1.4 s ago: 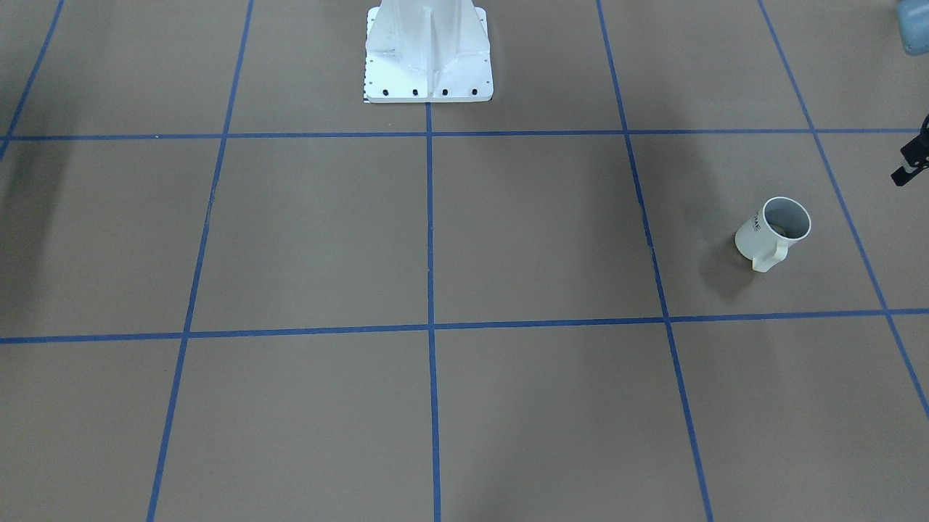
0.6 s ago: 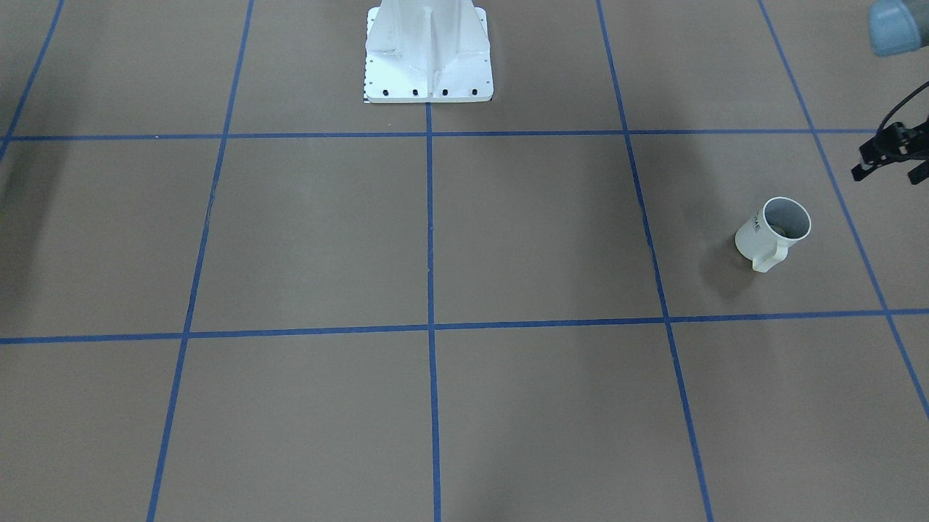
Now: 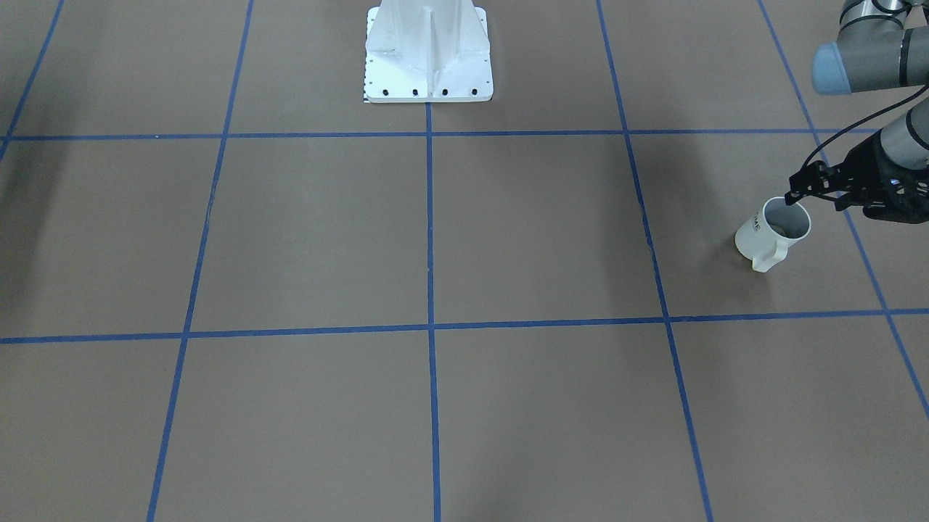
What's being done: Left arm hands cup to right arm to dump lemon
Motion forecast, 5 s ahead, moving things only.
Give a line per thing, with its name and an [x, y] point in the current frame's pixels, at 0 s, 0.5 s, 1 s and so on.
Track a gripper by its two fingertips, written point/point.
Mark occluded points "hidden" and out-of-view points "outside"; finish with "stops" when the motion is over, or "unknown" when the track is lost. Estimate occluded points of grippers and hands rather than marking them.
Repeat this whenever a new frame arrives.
white mug: [772, 233] [772, 233] [771, 232] [753, 232] [699, 230] [576, 222] [512, 224] [454, 225] [440, 215] [422, 200] [401, 182]
yellow-green lemon: hidden hidden hidden hidden hidden [574, 223] [513, 224] [457, 224] [443, 215] [425, 199] [404, 180]
robot's left gripper: [834, 207]/[786, 201] [826, 220]/[782, 216] [808, 222]/[792, 221] [796, 220]/[794, 220] [736, 216]/[735, 216] [595, 197]/[594, 198] [493, 191]/[491, 192] [477, 192]/[476, 194] [464, 184]/[463, 186] [439, 166]/[437, 167] [420, 148]/[418, 150]
robot's right gripper: outside outside outside outside outside [104, 228]/[51, 256] [231, 214]/[176, 243] [355, 168]/[303, 191] [394, 150]/[338, 165] [411, 148]/[354, 162] [415, 146]/[358, 160]

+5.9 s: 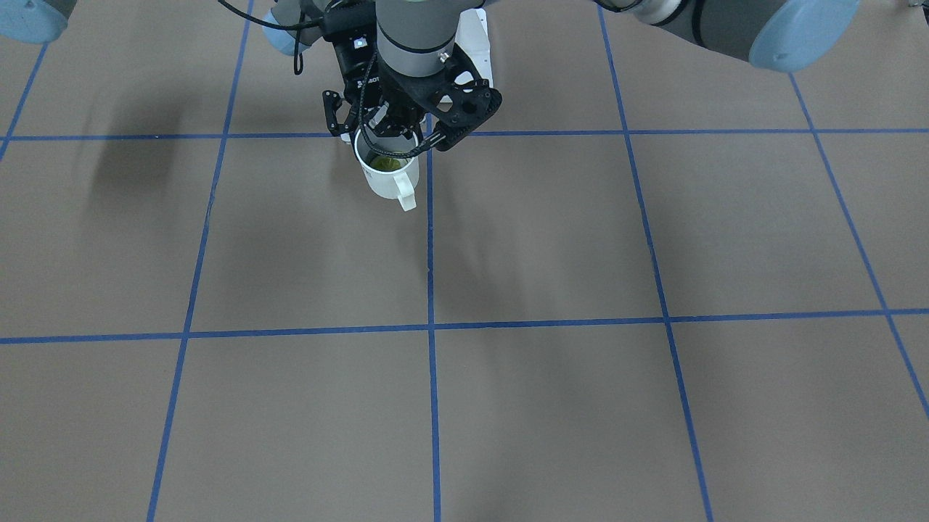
white mug: [388, 165] [388, 161] [387, 157] [386, 152] [385, 149] [383, 146] [373, 149] [355, 155] [274, 172] [112, 183] hidden
yellow-green lemon: [389, 165] [388, 161] [387, 156] [386, 151] [385, 147] [383, 144] [373, 149] [355, 159] [315, 175] hidden hidden
robot's left gripper: [408, 131]/[407, 133] [409, 126]/[407, 127] [407, 120]/[405, 122] [405, 115]/[403, 116] [404, 112]/[402, 113] [403, 111]/[401, 112] [403, 107]/[399, 109] [421, 72]/[381, 93] [439, 65]/[383, 93] [441, 71]/[387, 100] [443, 76]/[389, 105]
robot's right gripper: [419, 145]/[361, 159] [418, 145]/[361, 159] [418, 145]/[360, 160] [417, 147]/[360, 161] [417, 148]/[359, 162] [416, 149]/[359, 162] [411, 155]/[360, 167] [403, 160]/[352, 171] [319, 192]/[267, 202] [151, 202]/[95, 211] [2, 192]/outside

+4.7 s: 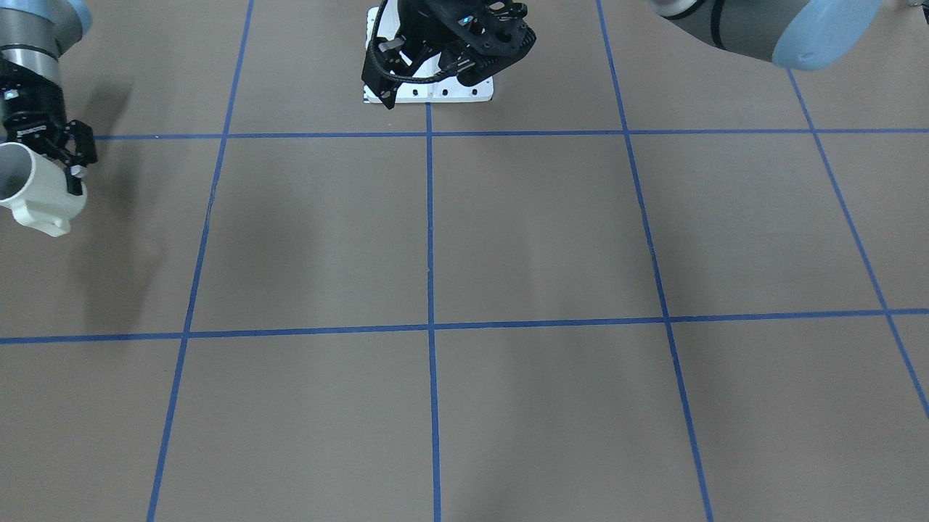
robot's right gripper: [75, 195]/[22, 208] outside outside outside outside outside outside outside outside outside outside

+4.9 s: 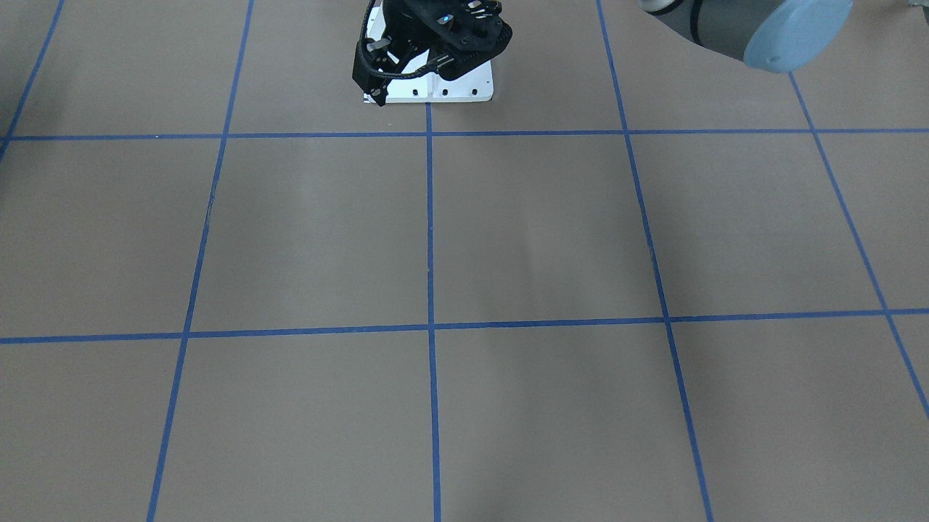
white mug: hidden hidden hidden hidden hidden hidden hidden hidden hidden [20, 341] [95, 310]
robot's left gripper: [429, 69]/[377, 98] [427, 67]/[375, 96] [427, 67]/[376, 96] [426, 66]/[374, 95] [425, 67]/[373, 95] [426, 75]/[374, 104] [430, 79]/[379, 108] [429, 76]/[377, 104] [430, 78]/[377, 107] [444, 111]/[390, 141] [453, 160]/[399, 192]
robot's right gripper: outside outside outside outside outside outside outside outside outside outside [144, 351]/[97, 350]

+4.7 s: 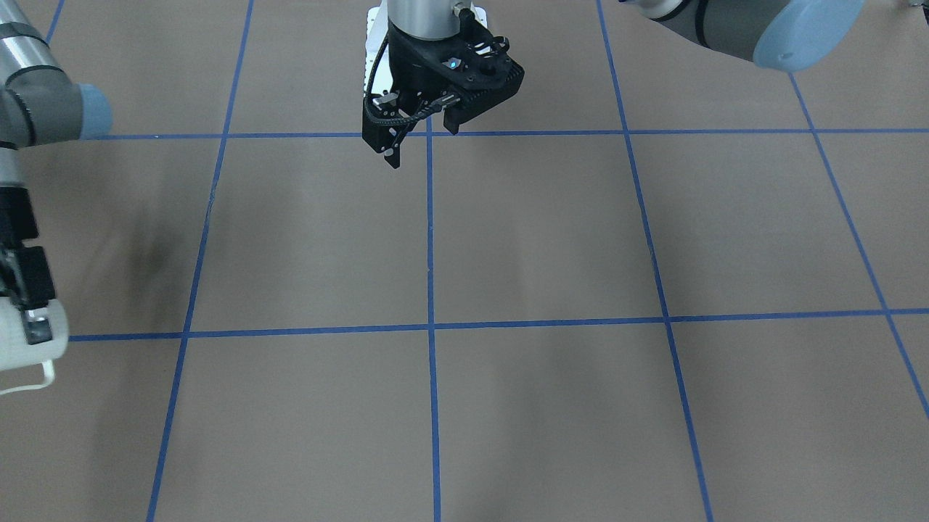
white mug: [20, 341] [159, 284] [298, 227] [347, 207] [359, 202] [371, 198] [370, 198] [367, 198] [366, 195] [365, 192] [360, 184]
robot's left gripper: [448, 131]/[394, 161] [468, 189]/[413, 223] [482, 201]/[424, 238] [444, 163]/[387, 197] [419, 144]/[371, 172] [418, 152]/[381, 173] [410, 148]/[374, 168] [406, 149]/[375, 166] [406, 150]/[376, 166] [392, 155]/[386, 159] [386, 151]/[384, 152]
robot's right gripper: [25, 340]/[1, 340] [232, 326]/[176, 326] [352, 249]/[294, 248] [393, 220]/[338, 218] [405, 216]/[349, 214] [403, 210]/[346, 210] [400, 215]/[342, 214] [397, 215]/[340, 214] [397, 210]/[338, 210] stops

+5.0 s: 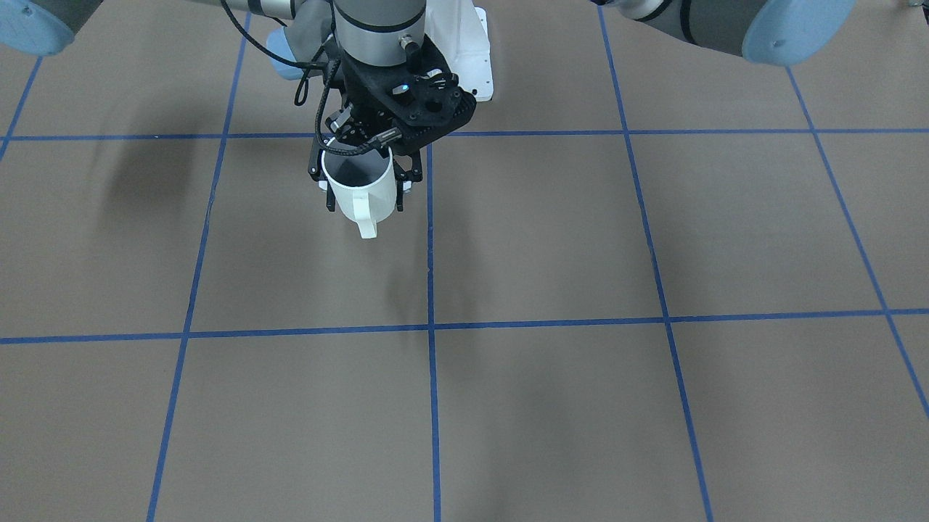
white mug: [360, 184] [393, 170] [427, 155] [570, 191] [690, 219] [747, 225] [770, 227] [766, 227] stops
robot's left gripper: [386, 150]/[384, 152] [382, 133]/[379, 134] [452, 132]/[449, 133] [605, 172]/[603, 172] [770, 221]/[768, 220] [807, 223]/[805, 222] [790, 220]/[785, 219] [786, 216]/[766, 213] [841, 208]/[787, 199] [920, 194]/[862, 183] outside/[912, 185]
robot's right gripper: [395, 212]/[332, 211] [394, 221]/[336, 221] [339, 246]/[280, 248] [195, 274]/[126, 282] outside outside outside outside outside outside outside

